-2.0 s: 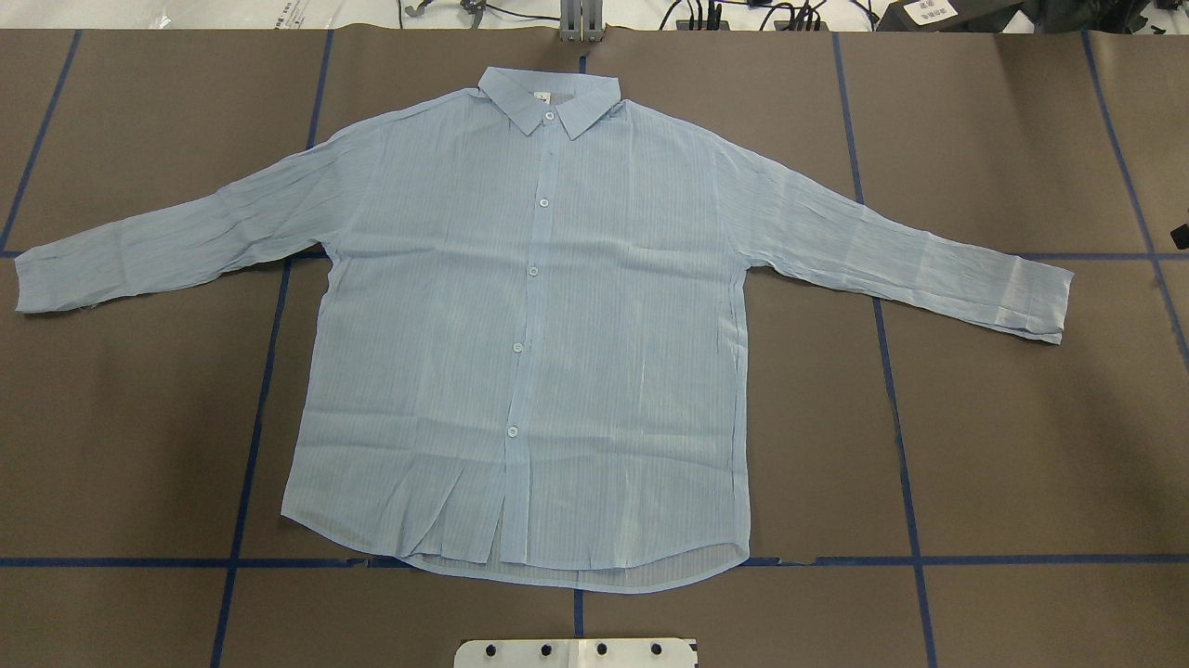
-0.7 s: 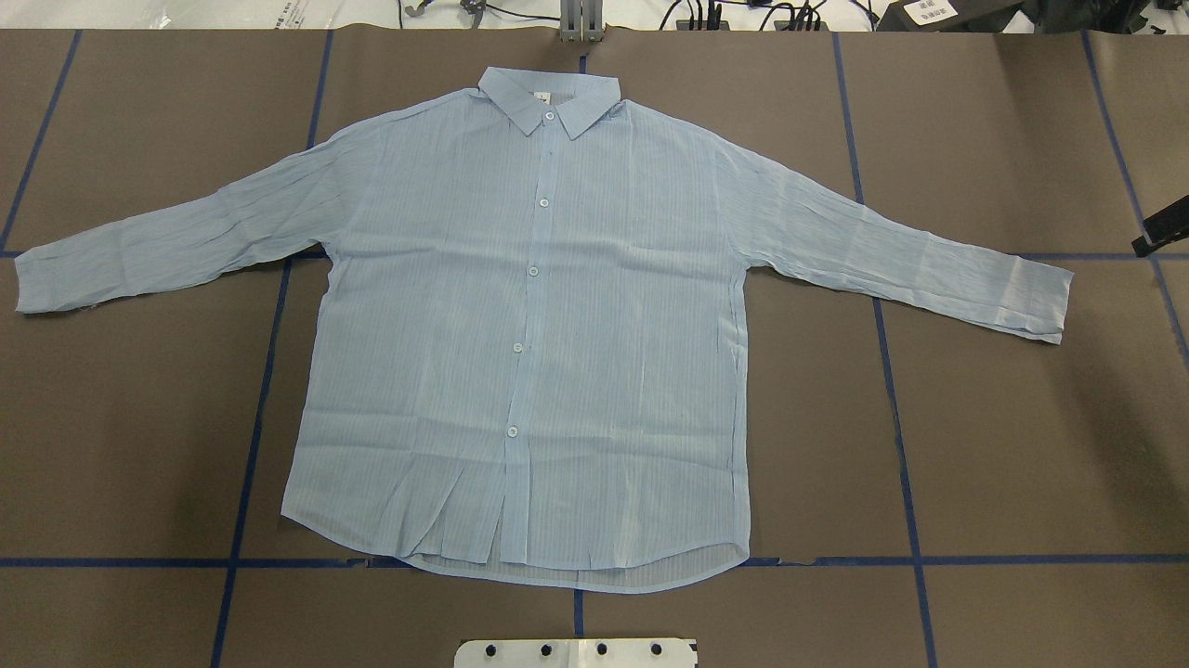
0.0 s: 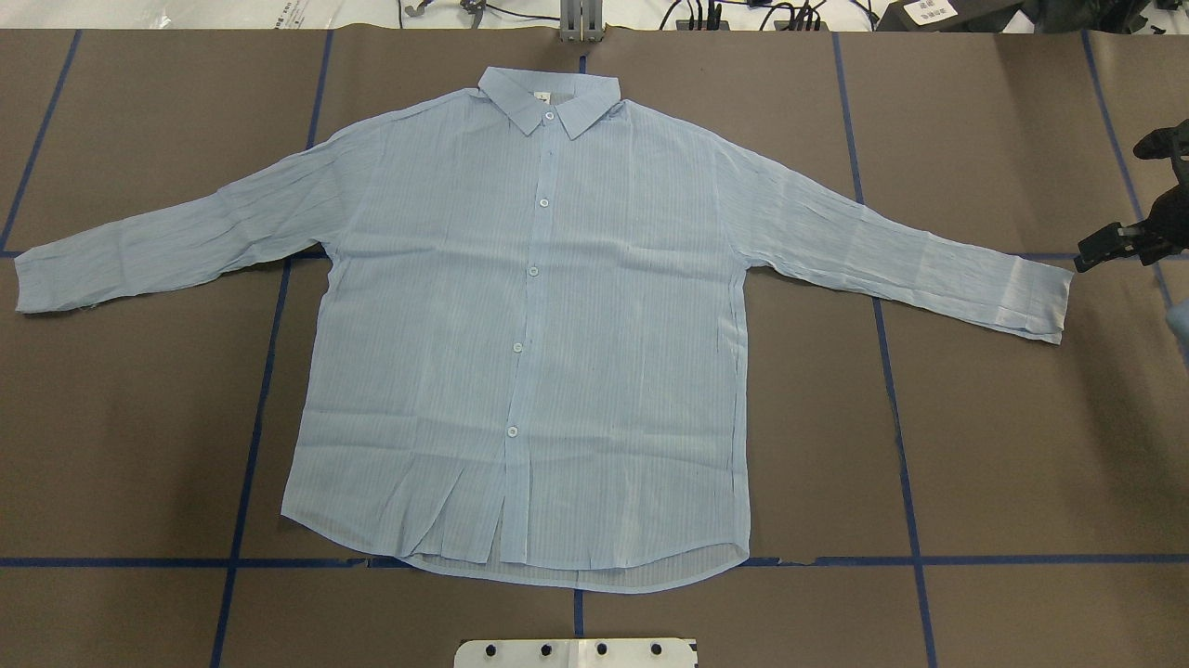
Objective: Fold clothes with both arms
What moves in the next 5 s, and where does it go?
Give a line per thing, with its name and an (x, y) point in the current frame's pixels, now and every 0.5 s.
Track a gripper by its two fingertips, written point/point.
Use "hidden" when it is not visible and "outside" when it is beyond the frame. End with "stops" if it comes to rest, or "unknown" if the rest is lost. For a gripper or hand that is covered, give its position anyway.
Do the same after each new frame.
light blue shirt: (535, 325) (535, 325) (535, 325) (535, 325) (535, 325) (523, 325) (506, 328) (497, 328) stops
robot's right gripper: (1079, 266)/(1140, 259) (1055, 273)/(1112, 270) (1044, 276)/(1094, 272) (1051, 281)/(1066, 280) (1039, 274)/(1040, 274) (901, 228)/(902, 228) (676, 189)/(677, 190) (501, 171)/(501, 172) (433, 183)/(434, 184) (409, 187)/(437, 201) (405, 158)/(469, 196)

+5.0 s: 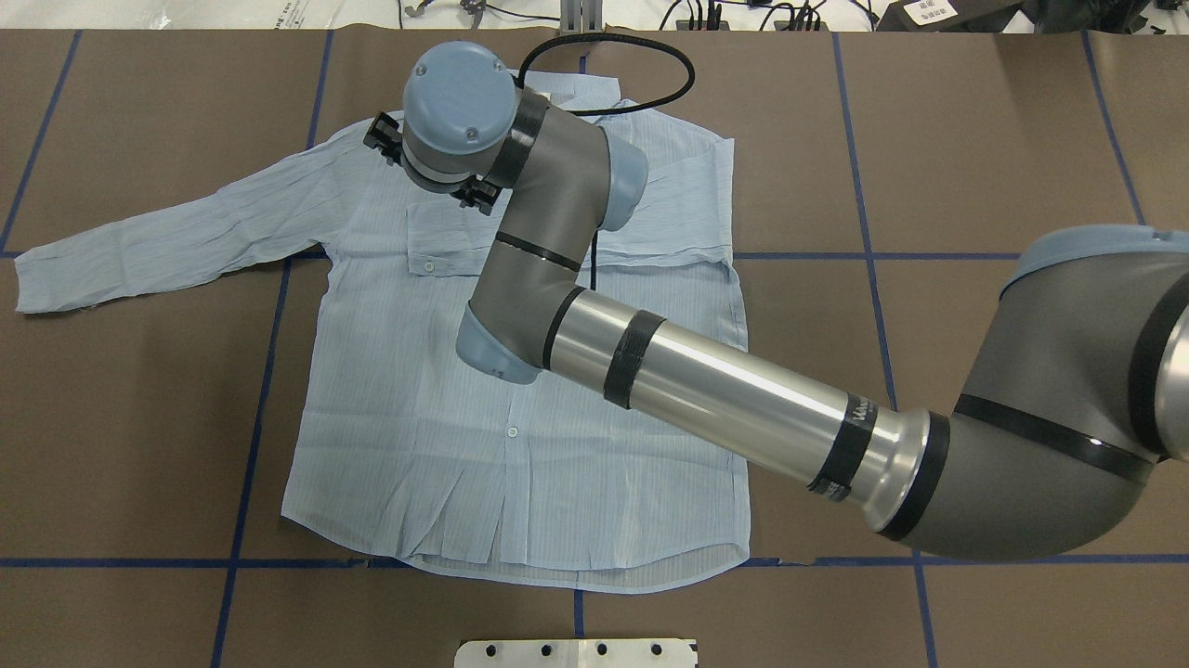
light blue shirt: (492, 330) (492, 330) (492, 330) (492, 330) (492, 330) (492, 330) (492, 330) (496, 331) (510, 332) (525, 338) (532, 340)
robot's left gripper: outside outside/(31, 196) outside/(17, 241) outside/(27, 275) outside/(41, 292) outside/(39, 303) (21, 307)/(22, 306) (62, 272)/(62, 272) (262, 208)/(262, 208) (524, 205)/(525, 205) (618, 243)/(618, 242)
robot's right gripper: (402, 161)/(465, 198) (542, 152)/(601, 191) (655, 155)/(713, 193) (682, 162)/(739, 200) (693, 169)/(750, 207) (694, 171)/(751, 209) (693, 171)/(751, 209) (701, 176)/(758, 214) (729, 182)/(786, 217) (761, 184)/(819, 216) (771, 187)/(828, 219)

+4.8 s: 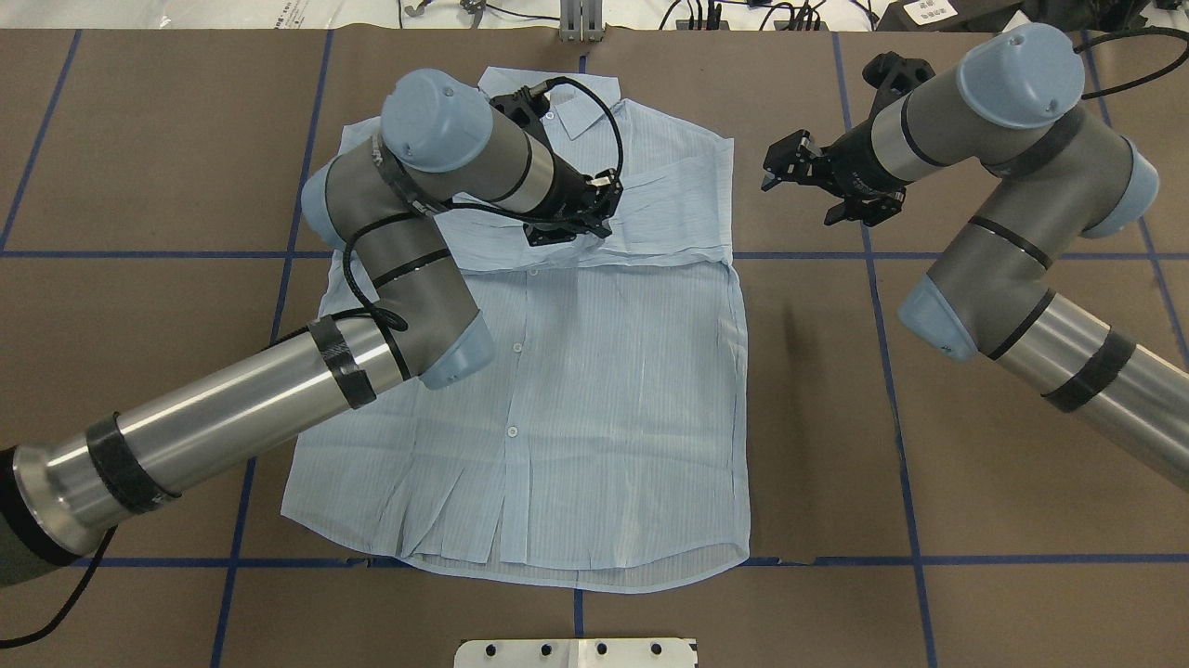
robot's left gripper: (603, 230)/(604, 230) (620, 253)/(635, 245) (539, 289)/(598, 259) (464, 303)/(523, 279) (455, 302)/(513, 280) (454, 302)/(512, 280) (451, 304)/(510, 281) (438, 307)/(496, 283) (334, 374)/(395, 351) (255, 465)/(321, 443) (262, 502)/(322, 481)
robot's right gripper: (767, 185)/(825, 217) (773, 195)/(831, 226) (741, 309)/(802, 341) (701, 468)/(766, 506) (704, 519)/(764, 557) (711, 525)/(766, 559) (725, 532)/(758, 553) (735, 534)/(736, 534) stops

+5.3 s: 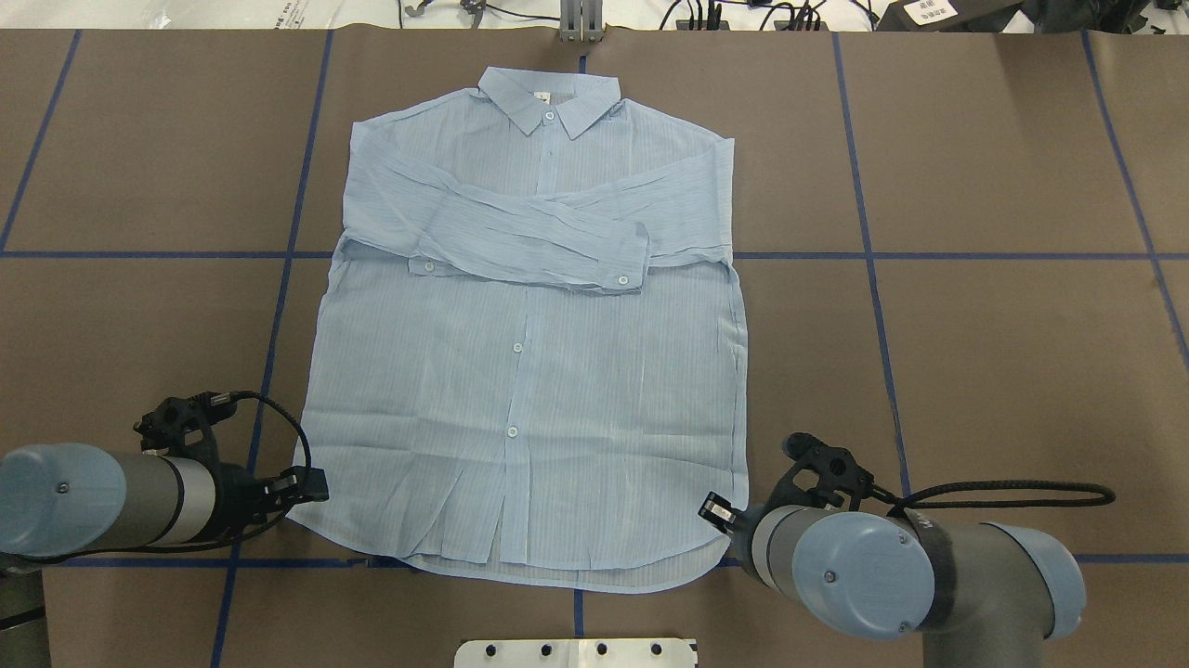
light blue shirt: (533, 341) (533, 341) (535, 346) (537, 352) (537, 339) (532, 251) (534, 222) (532, 214) stops
robot's left gripper: (267, 511)/(324, 491) (293, 511)/(311, 503) (304, 515)/(305, 515) (313, 540)/(313, 540) (290, 454)/(290, 454) (300, 235)/(300, 235) (305, 131)/(305, 131) (325, 110)/(325, 110) (339, 107)/(340, 107) (348, 122)/(349, 121) (336, 133)/(336, 133)
robot's right gripper: (733, 527)/(733, 527) (732, 527)/(733, 527) (732, 526)/(732, 526) (762, 522)/(763, 522) (781, 462)/(782, 462) (766, 304)/(767, 304) (775, 183)/(776, 183) (737, 142)/(737, 143) (731, 143)/(731, 143) (734, 148)/(735, 148) (724, 142)/(725, 143)

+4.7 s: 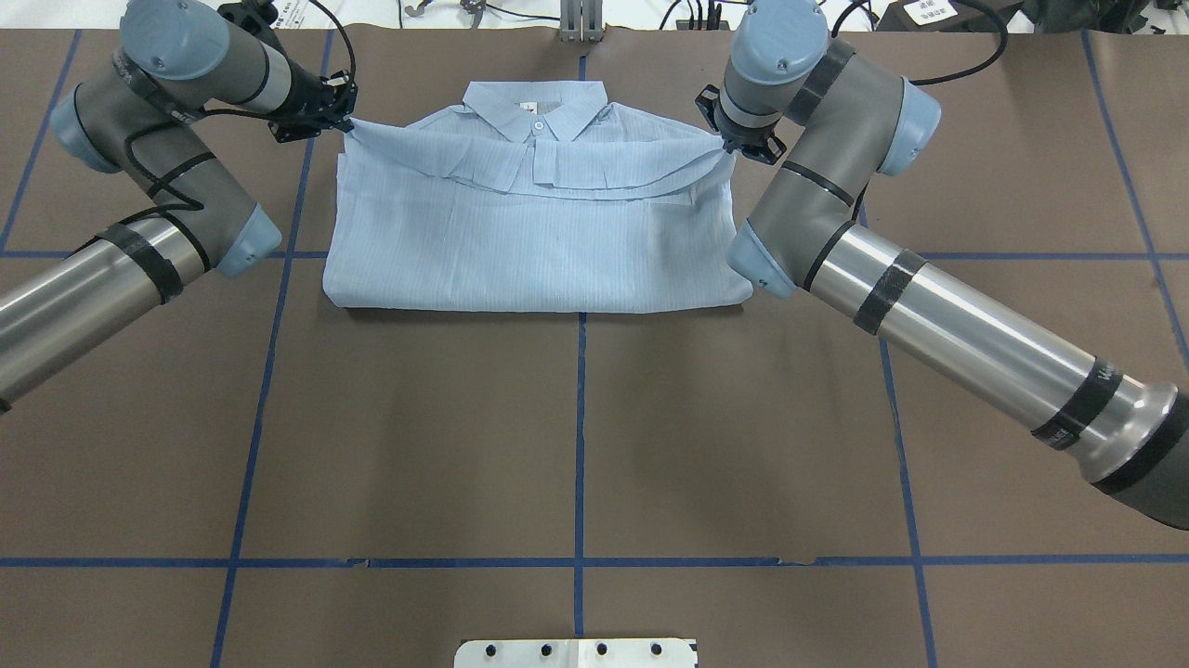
light blue shirt: (533, 210) (533, 210) (533, 210) (533, 210) (533, 210) (533, 210) (533, 210) (542, 225) (589, 310) (637, 395) (669, 451)
robot's left gripper: (346, 126)/(346, 126) (333, 135)/(333, 135) (313, 130)/(319, 127) (297, 130)/(310, 121) (294, 131)/(307, 123) (283, 137)/(296, 130) (278, 137)/(292, 130) (279, 137)/(292, 130) (280, 157)/(293, 149) (315, 181)/(328, 170) (370, 255)/(393, 233)
robot's right gripper: (731, 146)/(731, 146) (721, 141)/(724, 144) (700, 123)/(737, 154) (701, 182)/(745, 219) (726, 261)/(770, 298) (726, 275)/(761, 304) (729, 278)/(747, 294) (736, 294)/(736, 295) (771, 457)/(771, 458) outside (753, 637)/outside

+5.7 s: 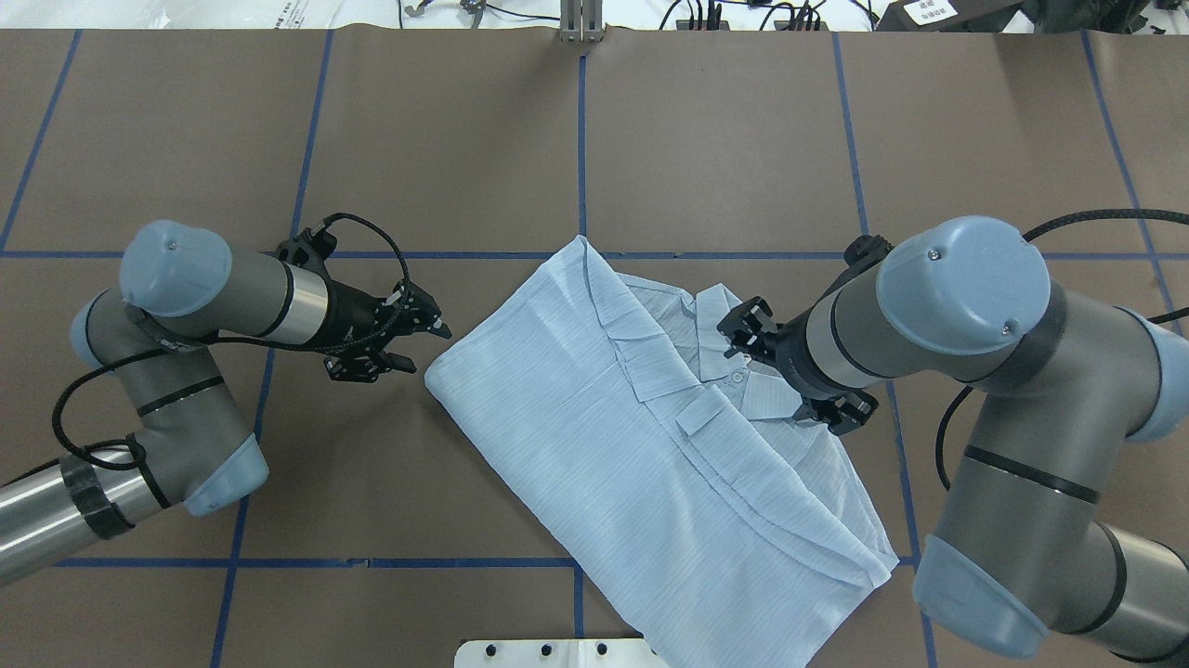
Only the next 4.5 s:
light blue shirt: (669, 451) (669, 451) (669, 451) (644, 434) (592, 371) (578, 353) stops
robot's left gripper: (414, 365)/(447, 334) (426, 392)/(457, 361) (435, 381)/(450, 367) (438, 319)/(438, 318) (461, 169)/(462, 168) (438, 136)/(465, 118) (347, 173)/(377, 157) (297, 204)/(328, 190) (288, 209)/(320, 195) (283, 213)/(316, 199)
robot's right gripper: (732, 354)/(795, 411) (719, 322)/(779, 378) (718, 321)/(777, 378) (718, 320)/(777, 377) (713, 315)/(772, 372) (686, 312)/(746, 364) (637, 401)/(711, 421) (607, 464)/(677, 440) (600, 483)/(660, 441) (600, 492)/(656, 446)

